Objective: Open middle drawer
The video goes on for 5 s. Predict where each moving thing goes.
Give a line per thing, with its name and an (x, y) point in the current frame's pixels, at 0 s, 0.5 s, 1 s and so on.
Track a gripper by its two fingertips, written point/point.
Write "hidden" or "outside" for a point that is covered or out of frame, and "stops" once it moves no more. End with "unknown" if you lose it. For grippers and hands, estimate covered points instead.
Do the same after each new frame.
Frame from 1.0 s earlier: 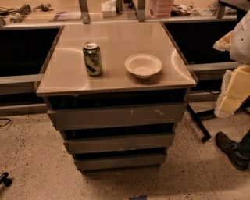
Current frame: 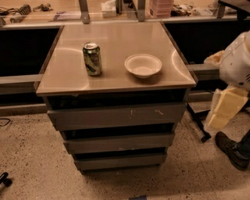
robot gripper: (205, 61)/(210, 129) (184, 88)/(186, 150) (170, 104)/(174, 162) (165, 114)/(173, 170) (154, 127)/(165, 176) (147, 134)/(157, 179) (148, 136)/(157, 180) (147, 137)/(155, 179) (144, 134)/(150, 173) (139, 130)/(145, 167) (134, 129)/(141, 164)

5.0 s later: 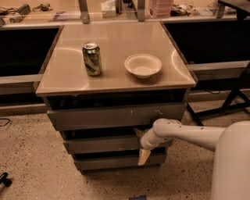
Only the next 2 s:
gray drawer: (119, 142) (119, 142) (119, 144) (120, 147) (120, 152)
robot gripper: (134, 129)/(141, 164) (131, 131)/(139, 166) (129, 134)/(139, 170) (129, 139)/(141, 174) (129, 145)/(143, 180)

